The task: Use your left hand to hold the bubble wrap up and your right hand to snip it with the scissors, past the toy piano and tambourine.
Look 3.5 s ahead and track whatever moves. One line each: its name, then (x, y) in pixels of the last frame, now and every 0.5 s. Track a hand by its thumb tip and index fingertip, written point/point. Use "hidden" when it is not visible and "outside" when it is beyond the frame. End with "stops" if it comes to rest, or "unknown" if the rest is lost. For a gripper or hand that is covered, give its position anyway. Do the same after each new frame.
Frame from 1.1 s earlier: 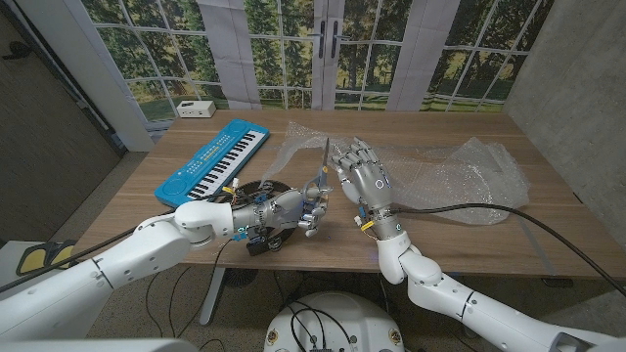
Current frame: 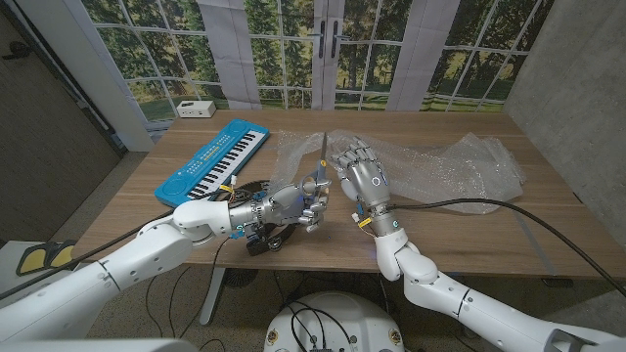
scissors with yellow pivot: (321, 173) (321, 170) (319, 167) (316, 167) (318, 168) (319, 169) (317, 170) (308, 168)
left robot hand: (330, 183)/(327, 196) (329, 180)/(326, 194) (327, 178)/(324, 193) (321, 176)/(323, 192) (322, 177)/(324, 193) (324, 177)/(325, 194) (322, 178)/(323, 194) (313, 176)/(314, 193)
right robot hand: (335, 161)/(334, 155) (336, 161)/(335, 154) (335, 160)/(335, 153) (335, 159)/(334, 152) (337, 153)/(333, 147) (338, 147)/(332, 143) (338, 144)/(331, 141) (330, 145)/(324, 142)

